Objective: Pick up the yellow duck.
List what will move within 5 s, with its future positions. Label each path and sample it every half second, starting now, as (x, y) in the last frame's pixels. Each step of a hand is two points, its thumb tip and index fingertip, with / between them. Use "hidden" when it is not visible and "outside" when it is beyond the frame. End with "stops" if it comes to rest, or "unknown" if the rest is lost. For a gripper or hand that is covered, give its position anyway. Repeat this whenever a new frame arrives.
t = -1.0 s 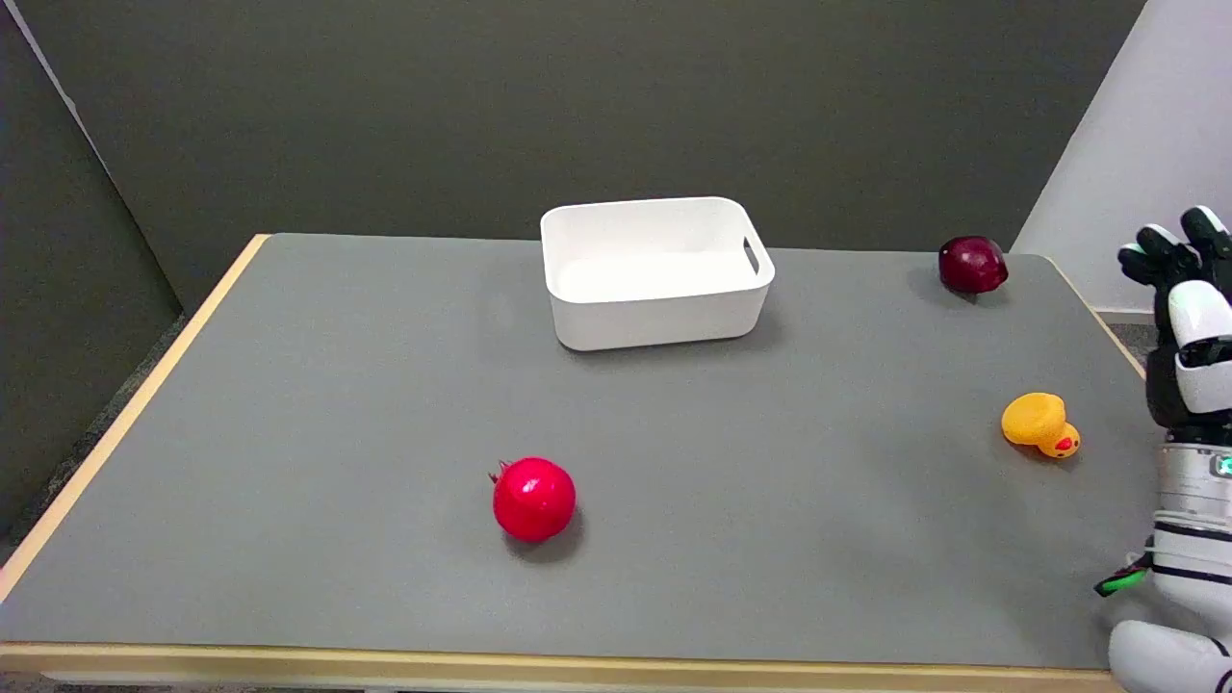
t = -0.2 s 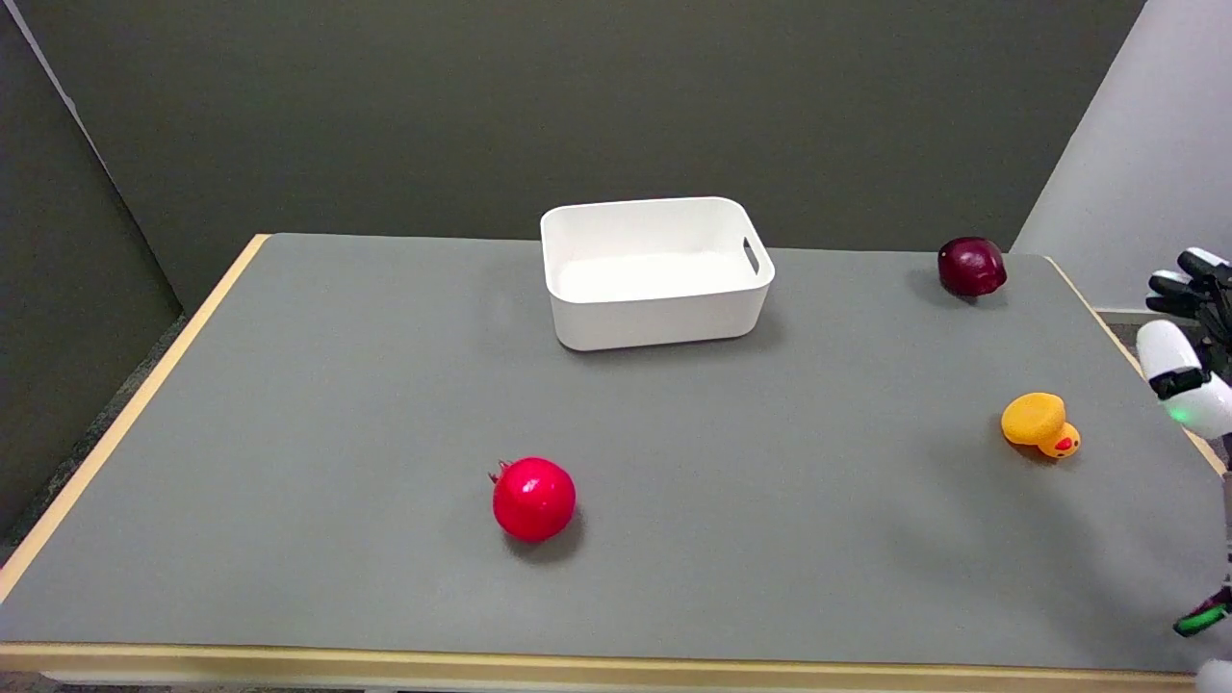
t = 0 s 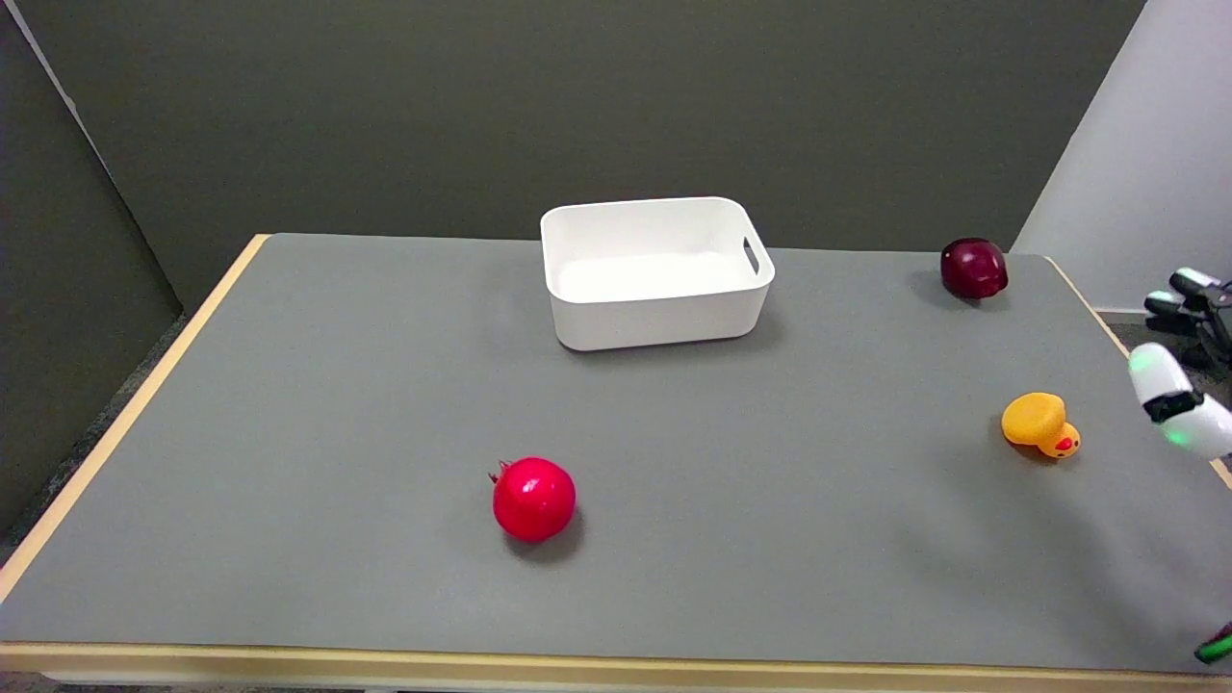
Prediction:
yellow rubber duck: (1040, 423) (1040, 423) (1040, 423) (1035, 419) (1030, 411) (1025, 416) (1010, 408) stops
five-fingered robot hand: (1140, 350)/(1178, 275) (1096, 437)/(1124, 362) (1068, 477)/(1087, 402) (1043, 475)/(1063, 396) (1033, 464)/(1054, 384) (1040, 445)/(1053, 382) (1065, 427)/(1068, 398) (1050, 422)/(1069, 356) (1021, 411)/(1059, 320) (999, 413)/(1032, 328) (980, 419)/(1001, 347)

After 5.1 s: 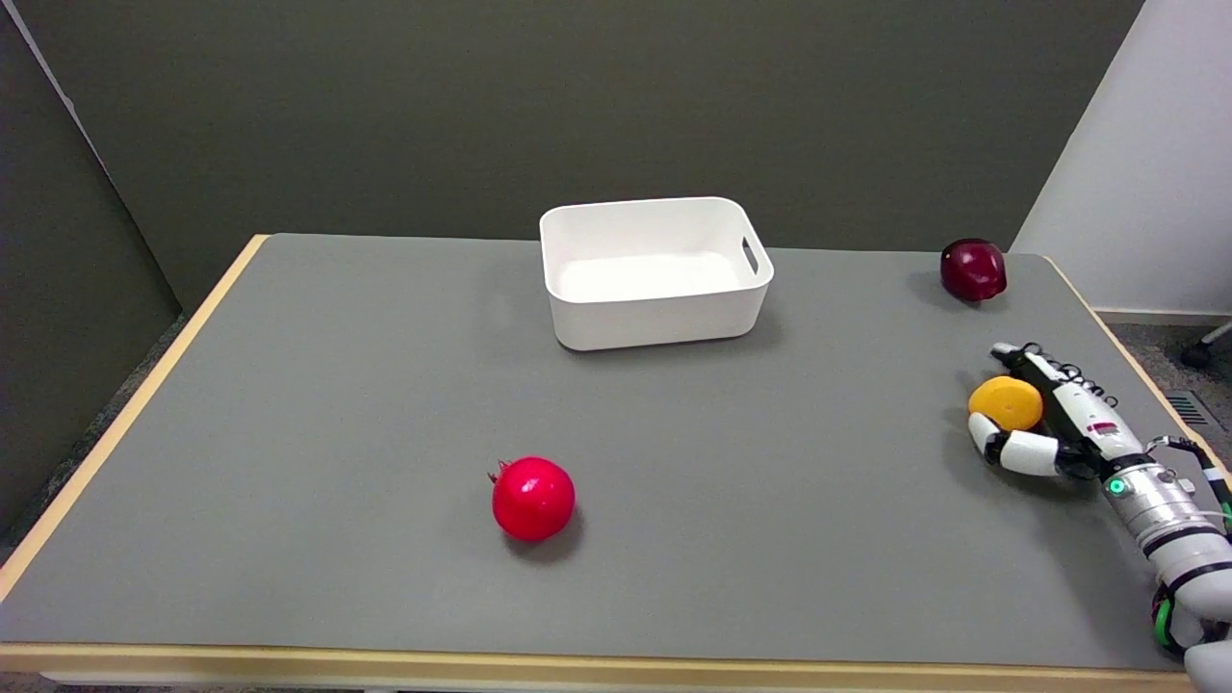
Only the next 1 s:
yellow rubber duck: (1005, 404) (987, 361) (968, 318)
five-fingered robot hand: (976, 420)/(995, 350) (951, 380)/(984, 312) (926, 341)/(972, 273)

